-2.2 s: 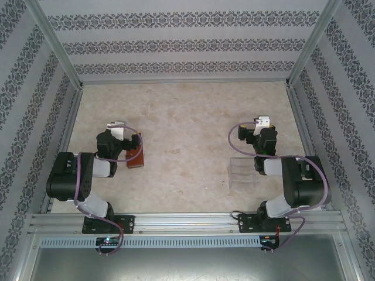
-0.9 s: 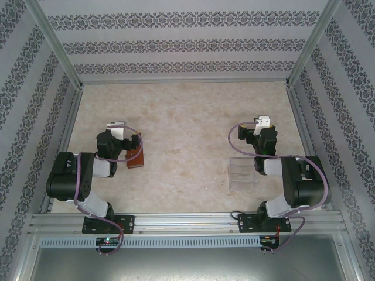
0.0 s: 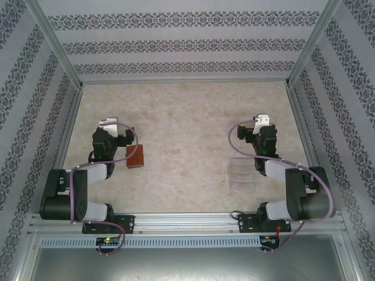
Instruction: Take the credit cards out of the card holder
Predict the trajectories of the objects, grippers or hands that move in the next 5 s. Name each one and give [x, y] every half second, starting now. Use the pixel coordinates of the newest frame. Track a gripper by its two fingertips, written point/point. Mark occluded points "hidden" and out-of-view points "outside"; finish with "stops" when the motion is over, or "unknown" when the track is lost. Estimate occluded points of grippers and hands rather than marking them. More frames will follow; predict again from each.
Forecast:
clear acrylic card stand: [242, 174] [242, 174] [242, 174] [242, 174] [242, 174] [242, 174] [237, 171] [226, 164] [211, 154] [195, 143] [189, 138]
robot's left gripper: [108, 124]/[129, 125] [97, 125]/[118, 119] [103, 133]/[123, 125] [100, 134]/[122, 128] [97, 136]/[119, 131] stops
robot's right gripper: [244, 123]/[264, 123] [238, 118]/[257, 120] [231, 141]/[244, 142] [230, 158]/[237, 158] [229, 161]/[235, 162] [228, 162]/[232, 162] [229, 162]/[230, 162] [214, 153]/[215, 153] [187, 139]/[187, 139] [179, 130]/[180, 130] [178, 127]/[178, 127]

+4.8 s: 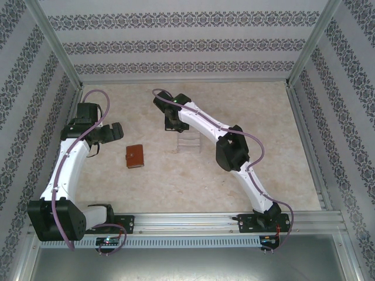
robot's left gripper: [95, 136]/[117, 131] [95, 136]/[117, 131] [97, 138]/[118, 133] [108, 141]/[128, 137] [121, 150]/[140, 146] [125, 153]/[144, 149] [126, 157]/[143, 153] [130, 156]/[147, 154] [142, 160]/[160, 160] [160, 167]/[178, 167] [163, 169]/[182, 170]
robot's right gripper: [178, 127]/[179, 127] [178, 127]/[180, 127] [175, 126]/[181, 126] [176, 119]/[189, 117] [184, 126]/[204, 123] [192, 129]/[211, 126] [194, 131]/[213, 128] [195, 133]/[214, 131] [200, 138]/[219, 136] [204, 144]/[223, 141] [208, 145]/[227, 143]

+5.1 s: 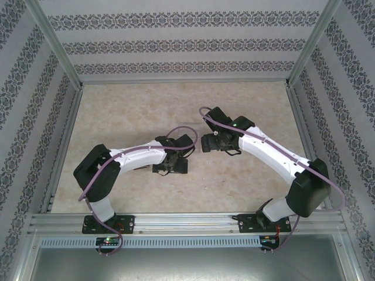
brown leather card holder: [140, 158] [140, 158] [140, 158] [140, 158] [140, 158] [140, 158] [141, 159] [156, 168] [167, 174] stops
robot's left gripper: [162, 168]/[181, 169] [161, 164]/[181, 165] [164, 164]/[176, 166] [146, 160]/[155, 160] [127, 156]/[144, 154] [129, 159]/[149, 156] [133, 159]/[148, 157] [150, 168]/[166, 168] [161, 173]/[179, 174] [165, 168]/[176, 169] [164, 172]/[169, 173]
robot's right gripper: [207, 145]/[227, 143] [206, 148]/[224, 147] [206, 151]/[223, 150] [206, 151]/[223, 150] [205, 150]/[223, 149] [206, 150]/[223, 150] stops

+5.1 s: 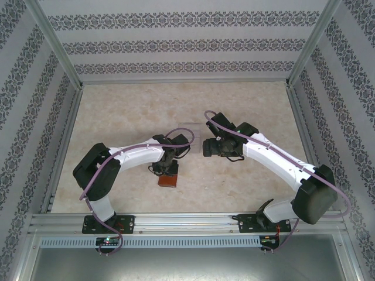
brown leather card holder: [168, 176] [175, 176] [182, 176] [188, 176] stops
robot's left gripper: [164, 173]/[168, 173] [167, 172]/[168, 172] [178, 172]/[178, 172] [182, 173]/[182, 173] [182, 173]/[182, 173] [175, 174]/[175, 174] [170, 179]/[170, 179] stops
robot's right gripper: [208, 150]/[226, 149] [207, 154]/[225, 154] [198, 166]/[213, 168] [189, 168]/[197, 170] [186, 172]/[191, 173] [187, 173]/[192, 174] [187, 172]/[200, 172] [179, 175]/[200, 172] stops

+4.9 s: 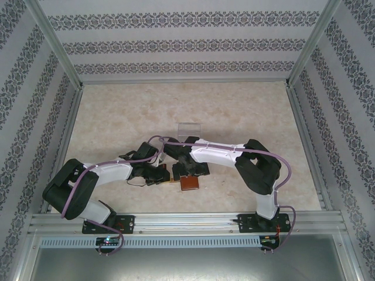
brown leather card holder: [189, 178] [189, 179] [189, 179] [187, 178] [185, 177] [184, 178] [184, 177] stops
robot's left gripper: [170, 179]/[170, 179] [170, 179]/[170, 179] [168, 179]/[168, 179] [165, 176]/[165, 176] [157, 177]/[157, 177] [156, 177]/[156, 177] [153, 172]/[156, 172] [156, 168]/[160, 167] [169, 172]/[171, 172] stops
robot's right gripper: [181, 177]/[201, 173] [184, 174]/[204, 169] [191, 170]/[209, 166] [200, 170]/[214, 168] [201, 173]/[216, 170] [202, 176]/[216, 173] [202, 176]/[217, 172] [199, 172]/[214, 169] [196, 170]/[210, 167] [193, 169]/[202, 167] [183, 170]/[188, 170]

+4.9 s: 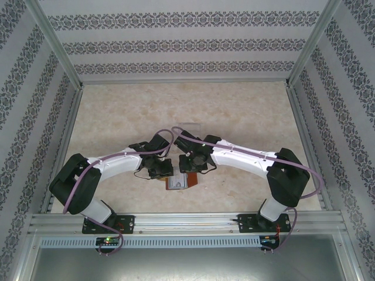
robot's right gripper: [183, 168]/[189, 168] [185, 174]/[190, 174] [186, 175]/[191, 176] [181, 171]/[186, 172] [180, 171]/[185, 172] [179, 172]/[184, 173] [178, 172]/[183, 173] [178, 173]/[183, 174] [180, 173]/[185, 174] stops

